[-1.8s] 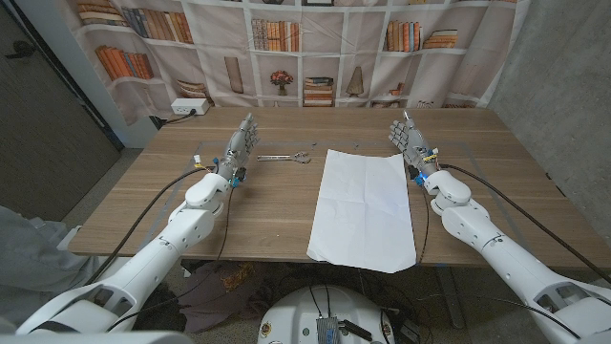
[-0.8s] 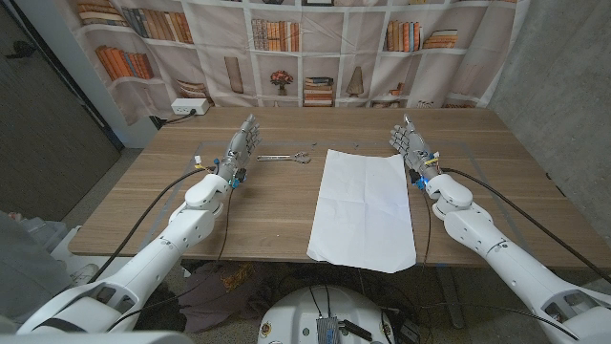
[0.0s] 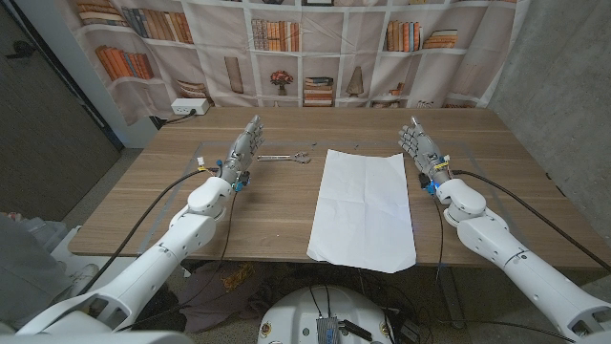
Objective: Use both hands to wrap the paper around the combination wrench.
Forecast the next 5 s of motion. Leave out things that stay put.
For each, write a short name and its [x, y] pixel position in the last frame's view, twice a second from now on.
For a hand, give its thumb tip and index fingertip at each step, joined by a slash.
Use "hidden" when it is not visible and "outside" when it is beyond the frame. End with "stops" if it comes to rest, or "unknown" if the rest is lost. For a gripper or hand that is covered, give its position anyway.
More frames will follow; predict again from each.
left robot hand: [256, 117]/[262, 125] [258, 115]/[263, 121] [263, 115]/[266, 123] [268, 124]/[267, 121] [272, 129]/[269, 119] [274, 130]/[271, 120] [277, 138]/[274, 122] [279, 143]/[276, 126] [277, 143]/[278, 126] [281, 147]/[285, 127] [288, 154]/[293, 133]

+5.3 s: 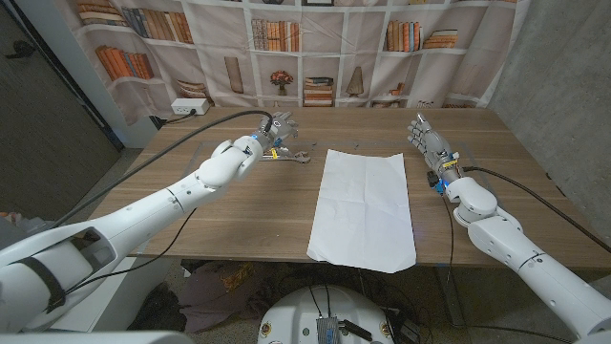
left robot hand: [291, 156]/[296, 135] [295, 159]/[301, 136] [296, 161]/[304, 139] [297, 163]/[306, 143] [298, 165]/[309, 146] [297, 165]/[309, 147] [296, 165]/[308, 148] [297, 166]/[307, 152] stops
right robot hand: [419, 114]/[411, 122] [420, 115]/[413, 124] [420, 117]/[414, 125] [421, 118]/[415, 127] [421, 120]/[415, 128] [421, 121]/[414, 129] [421, 122]/[415, 130] [422, 122]/[416, 130] stops

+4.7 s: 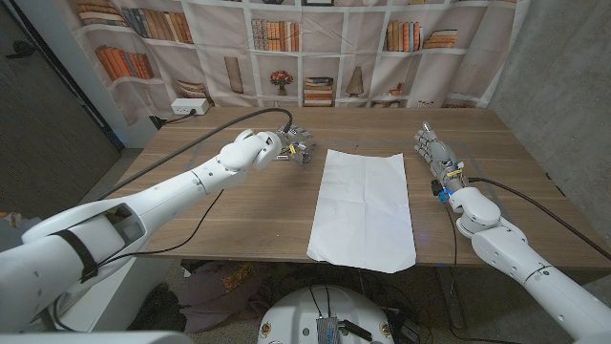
silver metal wrench: [284, 158] [284, 158] [283, 158] [282, 159] [281, 160] [279, 163] [276, 166] [275, 167] [276, 169] [278, 167] [283, 161]
robot's left hand: [304, 158] [302, 159] [301, 161] [298, 162] [296, 166] [294, 167] [293, 167] [294, 167] [294, 164] [295, 157] [298, 150]

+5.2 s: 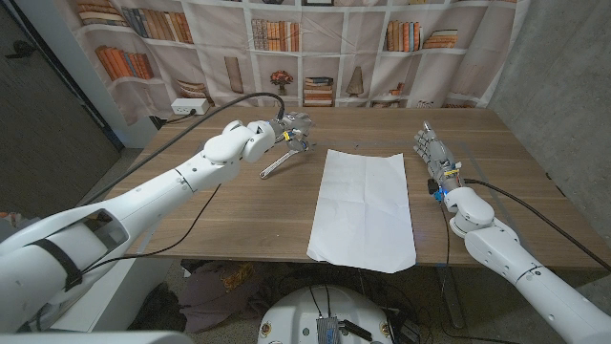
silver metal wrench: [286, 159] [298, 157] [309, 155] [318, 156] [323, 166] [326, 172] stops
left robot hand: [305, 151]/[306, 143] [315, 149]/[317, 141] [326, 147]/[328, 139] [335, 148]/[337, 140] [340, 150]/[342, 142] [342, 152]/[345, 144] [342, 153]/[345, 146] [338, 151]/[340, 143] [336, 150]/[338, 141] [335, 153]/[337, 139] [337, 158]/[337, 141]

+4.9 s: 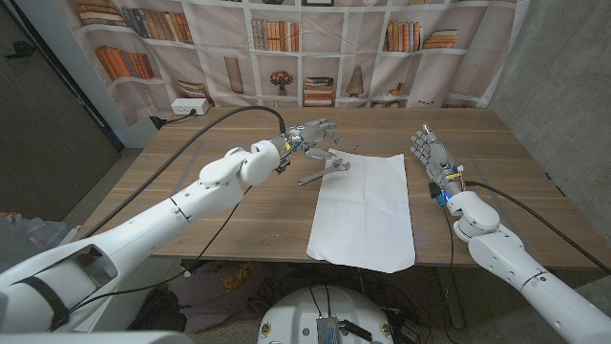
left robot hand: [336, 157]/[337, 140] [339, 164]/[338, 144] [333, 169]/[338, 150] [336, 174]/[339, 155] [338, 180]/[340, 161] [339, 185]/[338, 165] [337, 187]/[335, 167] [333, 186]/[330, 167] [330, 181]/[326, 161] [327, 175]/[323, 156] [328, 173]/[325, 154]
right robot hand: [425, 125]/[417, 133] [424, 129]/[417, 135] [422, 132]/[415, 137] [420, 138]/[414, 143] [421, 143]/[413, 149] [423, 146]/[415, 153] [423, 150]/[416, 158] [425, 153]/[418, 161] [425, 172]/[419, 166] [421, 184]/[415, 173] [415, 199]/[409, 184]

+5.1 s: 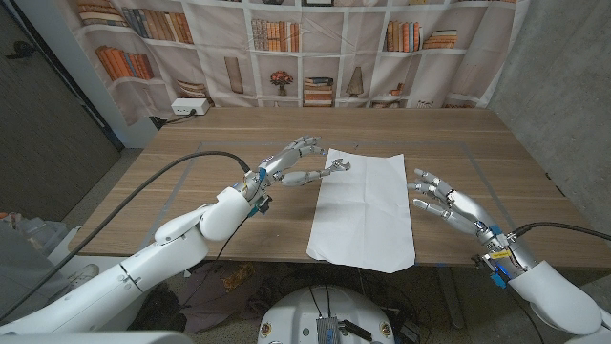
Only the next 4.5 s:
right robot hand: [414, 202]/[408, 186] [411, 215]/[404, 197] [405, 230]/[399, 208] [399, 246]/[395, 219] [395, 257]/[390, 228] [392, 266]/[387, 237] [394, 270]/[390, 242] [397, 273]/[392, 245] [399, 274]/[392, 246] [403, 271]/[392, 246]

